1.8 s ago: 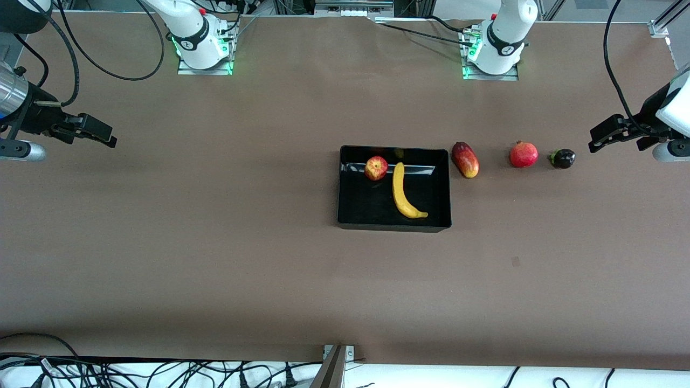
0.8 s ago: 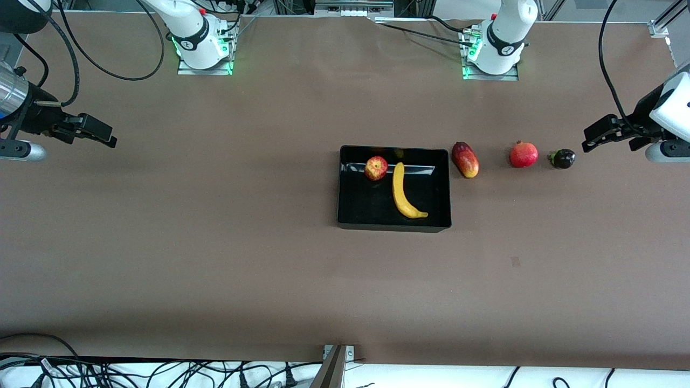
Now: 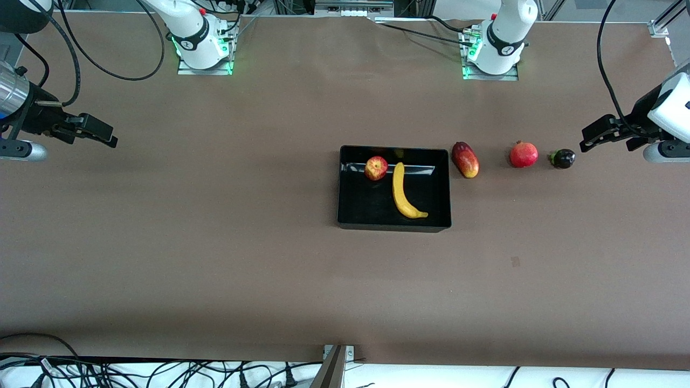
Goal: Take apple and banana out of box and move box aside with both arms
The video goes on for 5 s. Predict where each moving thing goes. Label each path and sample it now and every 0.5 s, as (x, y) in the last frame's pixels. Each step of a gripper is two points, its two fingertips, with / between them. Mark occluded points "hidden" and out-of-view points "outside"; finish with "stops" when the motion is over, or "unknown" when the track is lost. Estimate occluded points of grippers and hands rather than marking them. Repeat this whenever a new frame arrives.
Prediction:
robot's left gripper: (583, 148)/(626, 147) (577, 149)/(620, 147) (513, 168)/(551, 161) (466, 187)/(499, 175) (451, 195)/(482, 181) (430, 193)/(458, 179) (410, 188)/(437, 174) (381, 182)/(405, 167) (369, 174)/(393, 160) (363, 172)/(385, 160) (366, 171)/(382, 162)
robot's right gripper: (77, 140)/(115, 143) (79, 140)/(117, 143) (106, 148)/(144, 148) (199, 165)/(236, 161) (276, 182)/(308, 180) (279, 184)/(310, 183) (209, 176)/(244, 179) (105, 142)/(144, 144) (78, 138)/(119, 141) stops

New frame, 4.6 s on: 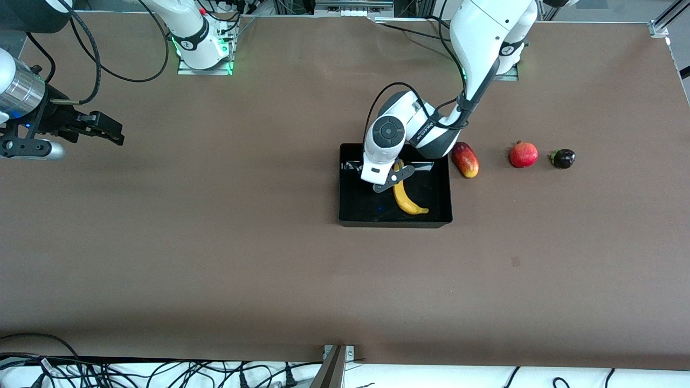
red-yellow apple: hidden hidden (458, 183) (523, 211) (520, 235) stops
yellow banana: (404, 191) (404, 191) (404, 191) (404, 191) (404, 191) (404, 191) (404, 191) (404, 191) (404, 191) (404, 188) (461, 185)
robot's left gripper: (364, 172)/(384, 161) (368, 171)/(383, 162) (435, 185)/(455, 176) (514, 212)/(535, 209) (507, 236)/(526, 234) (503, 232)/(531, 229) (423, 193)/(455, 189) (388, 192)/(416, 188) (384, 189)/(408, 184) (394, 187)/(403, 185) (434, 178)/(445, 175)

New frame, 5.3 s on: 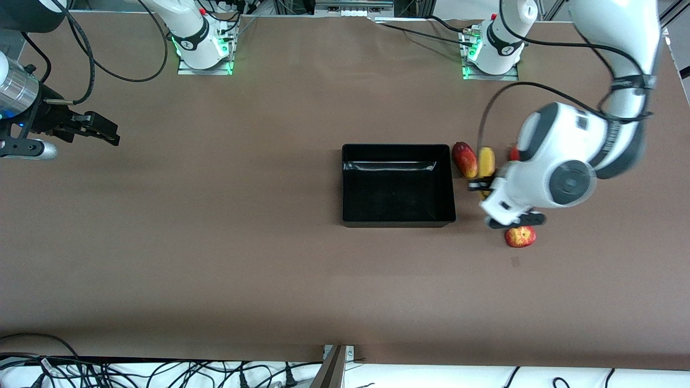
yellow banana: (491, 184) (513, 203) (536, 222) (553, 236) stops
black box: (398, 185) (398, 185) (398, 185) (398, 185) (398, 185) (398, 185) (398, 185) (391, 185) (312, 195) (226, 202) (199, 201)
robot's left gripper: (475, 183)/(487, 182) (557, 215)/(568, 216) (542, 230)/(552, 232) (544, 226)/(569, 229) (582, 176)/(624, 180) (601, 145)/(651, 149) (598, 142)/(648, 146) stops
robot's right gripper: (76, 139)/(117, 141) (76, 139)/(117, 141) (79, 140)/(120, 142) (116, 153)/(158, 152) (228, 175)/(262, 168) (325, 182)/(355, 175) (336, 186)/(356, 182) (339, 188)/(341, 188) (263, 203)/(265, 202) (153, 208)/(155, 207) (147, 202)/(148, 202)

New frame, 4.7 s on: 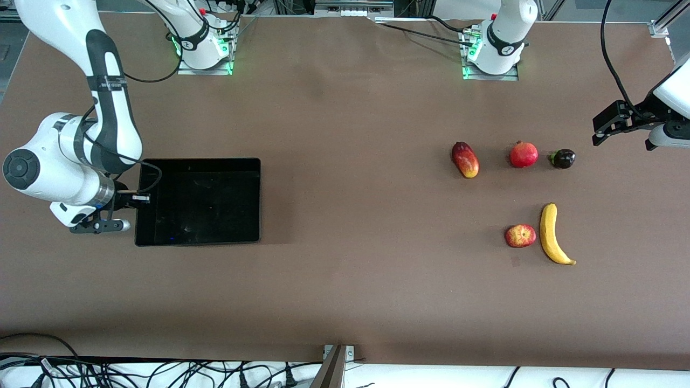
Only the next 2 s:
robot's right gripper: (146, 205)/(148, 205) (148, 202)/(150, 202) (141, 208)/(165, 207) (106, 173)/(143, 172) (68, 143)/(108, 141)

